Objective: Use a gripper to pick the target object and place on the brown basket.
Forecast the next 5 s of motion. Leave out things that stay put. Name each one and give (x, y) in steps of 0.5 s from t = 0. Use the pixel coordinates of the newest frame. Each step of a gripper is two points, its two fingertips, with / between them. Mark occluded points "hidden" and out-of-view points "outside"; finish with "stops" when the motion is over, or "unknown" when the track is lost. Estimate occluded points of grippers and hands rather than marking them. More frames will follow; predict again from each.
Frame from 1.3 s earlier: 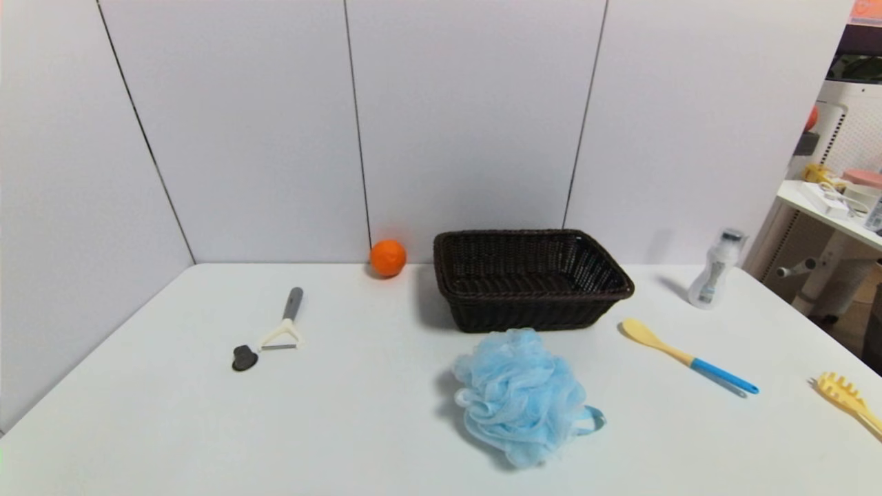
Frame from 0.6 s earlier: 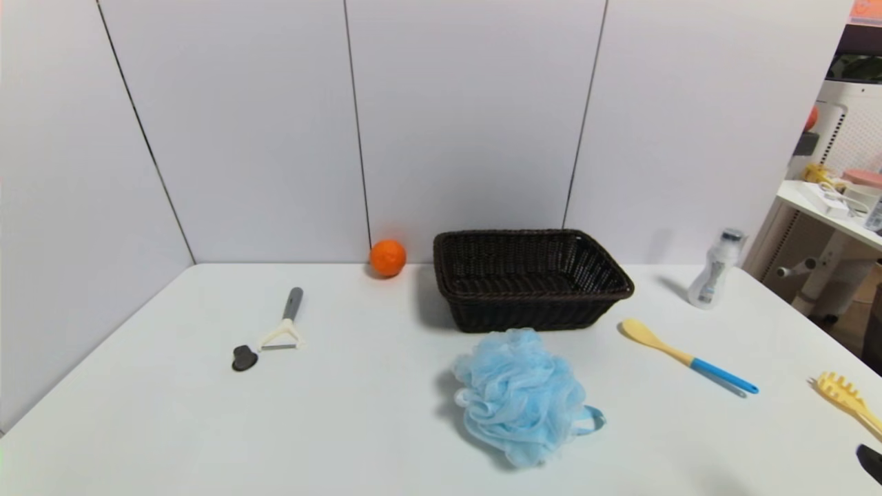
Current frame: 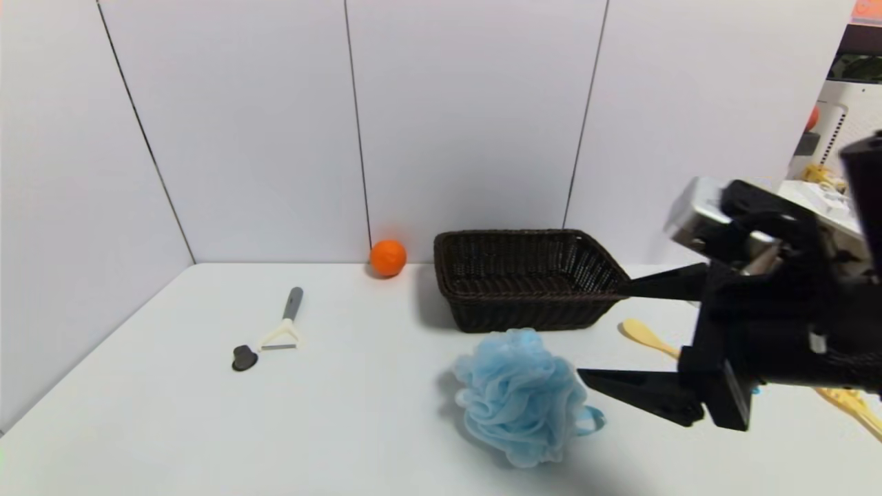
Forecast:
light blue bath pouf: (524, 397) (524, 397) (524, 397) (527, 400) (538, 361) (555, 300) (571, 240) (564, 181) (537, 239) (526, 273) (528, 271)
robot's right gripper: (579, 361)/(616, 284) (518, 370)/(578, 330) (472, 372)/(543, 352) (473, 399)/(540, 378) (498, 401)/(529, 391) (517, 366)/(544, 356) (546, 233)/(571, 222) (534, 162)/(561, 154) (524, 175)/(572, 162) (526, 179)/(582, 164) (597, 208)/(667, 193)

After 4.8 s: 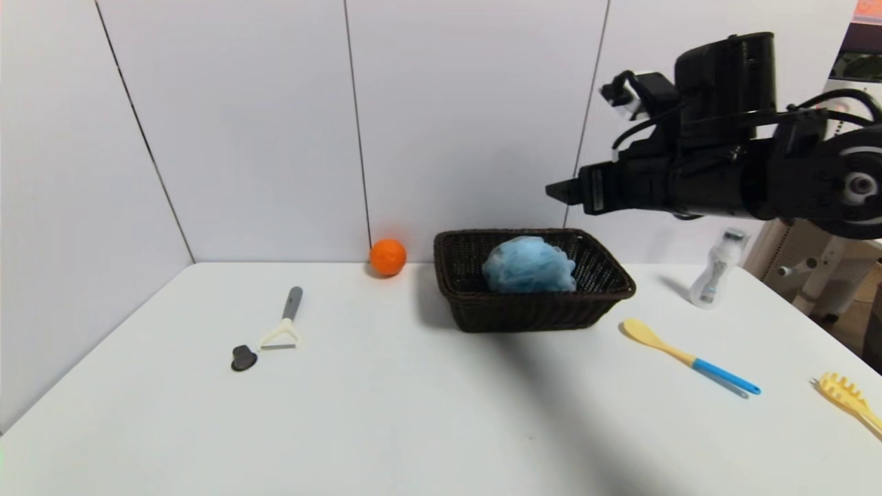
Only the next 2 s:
robot's right gripper: (551, 183)/(613, 167) (720, 292)/(805, 274) (850, 457)/outside outside outside

